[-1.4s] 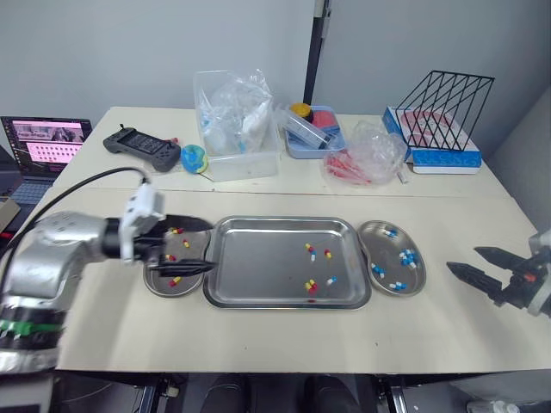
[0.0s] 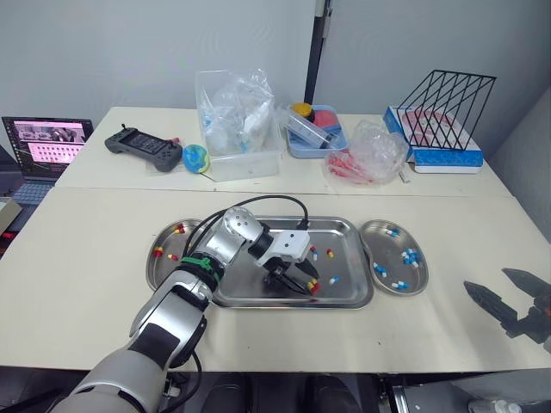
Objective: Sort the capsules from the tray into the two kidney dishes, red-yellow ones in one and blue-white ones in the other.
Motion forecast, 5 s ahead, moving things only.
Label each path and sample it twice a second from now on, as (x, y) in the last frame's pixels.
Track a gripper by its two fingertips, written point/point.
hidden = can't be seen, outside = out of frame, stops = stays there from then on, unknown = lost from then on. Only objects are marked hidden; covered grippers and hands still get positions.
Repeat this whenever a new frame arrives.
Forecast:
red-yellow capsule: (315, 283) hidden hidden hidden hidden hidden (188, 263) stops
red-yellow capsule: (311, 287) (315, 291) (319, 295) (323, 298) stops
red-yellow capsule: (314, 289) (319, 290) (323, 292) (327, 293) stops
left gripper: (319, 277)/(311, 294) (319, 281)/(313, 293) (318, 284)/(314, 292) (308, 284)/(306, 289) (257, 268)/(258, 273) (207, 251)/(210, 257) (166, 227)/(181, 245) (89, 234)/(116, 247) (70, 237)/(100, 247) (140, 235)/(164, 252) (229, 232)/(244, 257)
right gripper: (502, 269)/(463, 282) (500, 268)/(462, 280) (498, 267)/(460, 279) (494, 264)/(457, 275) (482, 254)/(450, 268) (470, 244)/(442, 260) (475, 237)/(447, 253) (499, 233)/(467, 245) (505, 231)/(471, 241) (503, 233)/(467, 243) (499, 237)/(463, 247)

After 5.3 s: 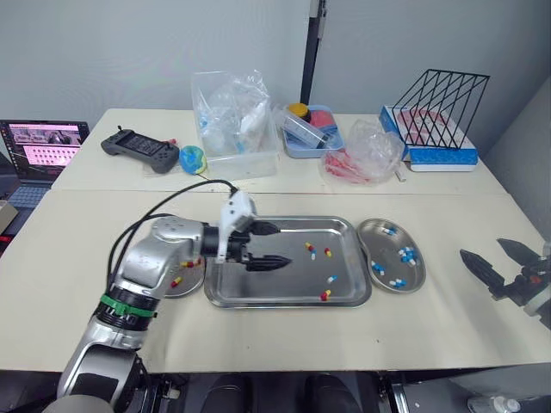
red-yellow capsule: (324, 297) (326, 297) hidden hidden hidden hidden hidden hidden (191, 259) (189, 261) (187, 262)
red-yellow capsule: (327, 293) (330, 293) hidden (331, 293) (331, 288) (328, 282) (301, 268) (195, 225) (193, 254) stops
left gripper: (282, 231)/(292, 261) (317, 261)/(326, 284) (328, 274)/(337, 296) (329, 281)/(336, 296) (329, 283)/(332, 291) (327, 280)/(327, 285) (300, 267)/(300, 271) (195, 224)/(197, 227) (180, 240)/(188, 252) (85, 207)/(114, 226) (60, 213)/(92, 228)
right gripper: (497, 239)/(460, 250) (500, 237)/(461, 247) (500, 238)/(462, 247) (502, 239)/(463, 248) (503, 239)/(464, 248) (503, 239)/(465, 246) (501, 236)/(463, 244) (490, 227)/(457, 238) (474, 222)/(445, 235) (508, 214)/(475, 225) (510, 211)/(480, 223)

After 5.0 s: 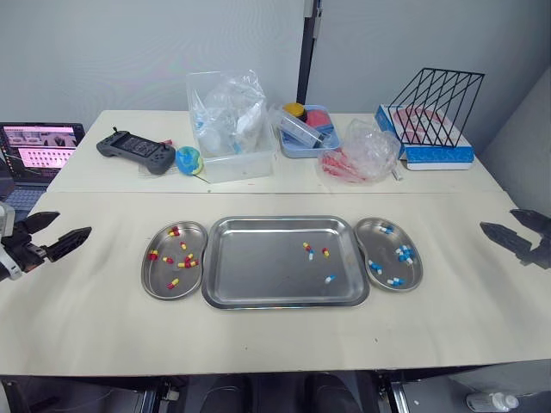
blue-white capsule: (330, 279) (330, 279) (331, 279) (331, 279) hidden hidden hidden hidden (370, 254) stops
left gripper: (60, 213)/(92, 228) (84, 220)/(108, 242) (99, 223)/(119, 252) (108, 230)/(124, 264) (108, 237)/(125, 273) (113, 233)/(130, 268) (122, 232)/(138, 264) (80, 245)/(105, 265) (53, 250)/(86, 263) (60, 242)/(90, 256) (79, 227)/(105, 246)
right gripper: (510, 211)/(480, 223) (459, 206)/(438, 230) (384, 224)/(376, 257) (330, 256)/(329, 284) (325, 273)/(324, 279) (342, 232)/(343, 237) (392, 239)/(389, 246) (471, 233)/(449, 240) (527, 234)/(491, 239) (524, 230)/(487, 233) (459, 225)/(426, 234)

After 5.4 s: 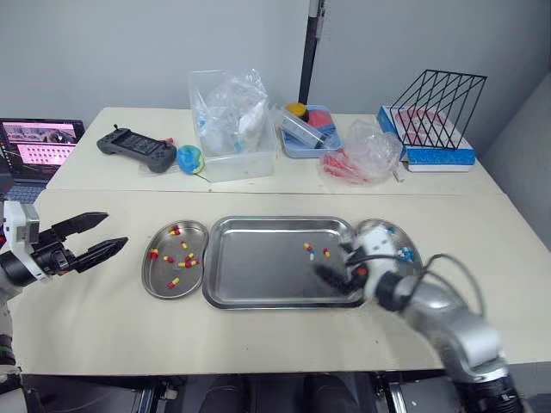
blue-white capsule: hidden (371, 255) (370, 255) (371, 256) hidden (371, 260) (368, 258) (370, 259) (374, 260) (377, 261) (380, 261)
blue-white capsule: (312, 256) (312, 256) (311, 254) hidden (356, 230) (365, 239) (363, 236) (366, 239) (370, 240) (373, 240) (376, 241)
left gripper: (108, 214)/(128, 238) (110, 214)/(130, 238) (108, 224)/(128, 248) (109, 225)/(129, 250) (107, 223)/(127, 245) (106, 224)/(127, 245) (81, 231)/(106, 245) (75, 236)/(102, 250) (131, 218)/(150, 237) (193, 214)/(205, 237) (264, 231)/(271, 254)
right gripper: (339, 244)/(313, 266) (322, 257)/(303, 269) (317, 254)/(300, 265) (308, 254)/(304, 256) (358, 227)/(355, 231) (394, 229)/(370, 243) (477, 224)/(439, 237) (497, 236)/(458, 246) (479, 234)/(444, 244) (468, 238)/(436, 250) (468, 251)/(437, 265)

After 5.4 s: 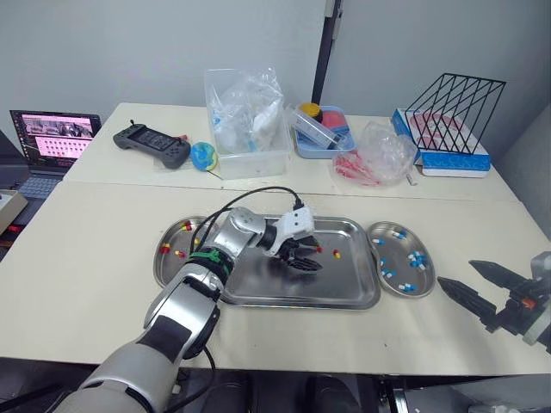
red-yellow capsule: (319, 248) (334, 245) (337, 244) hidden hidden hidden hidden hidden hidden (304, 210) (185, 227)
left gripper: (320, 244)/(323, 268) (321, 247)/(322, 253) (328, 238)/(332, 248) (336, 231)/(343, 246) (335, 228)/(344, 242) (336, 228)/(345, 242) (337, 233)/(343, 243) (339, 241)/(340, 246) (334, 224)/(334, 228) (304, 208)/(305, 212) (184, 225)/(185, 229)
right gripper: (468, 262)/(437, 277) (472, 260)/(439, 276) (474, 261)/(441, 275) (477, 258)/(443, 273) (479, 256)/(443, 270) (477, 254)/(440, 268) (477, 255)/(440, 268) (478, 256)/(441, 269) (478, 253)/(440, 266) (474, 246)/(438, 261) (450, 237)/(430, 262)

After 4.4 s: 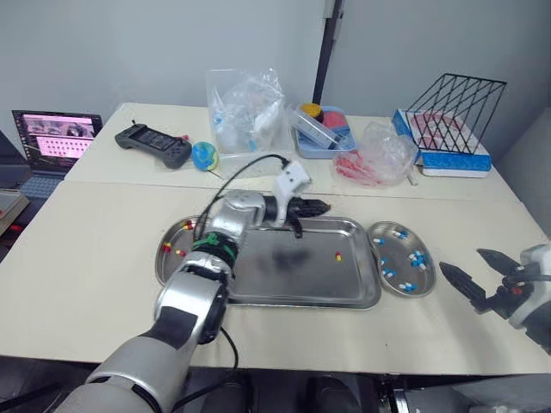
red-yellow capsule: (329, 206) (207, 224) (180, 249) (173, 273) (162, 283) (162, 283) (164, 282) hidden (163, 283) hidden hidden
left gripper: (329, 205)/(330, 208) (207, 222)/(207, 225) (162, 223)/(172, 237) (130, 224)/(150, 246) (94, 231)/(116, 249) (122, 225)/(140, 247) (216, 229)/(227, 258) (319, 223)/(328, 256) (343, 232)/(347, 265) (323, 215)/(327, 236) (303, 198)/(307, 208)
right gripper: (477, 250)/(439, 262) (457, 237)/(433, 260) (459, 231)/(436, 254) (472, 225)/(445, 246) (486, 225)/(457, 243) (486, 224)/(456, 242) (481, 225)/(450, 244) (469, 239)/(436, 261) (467, 242)/(433, 263) (471, 241)/(435, 261) (474, 239)/(438, 258)

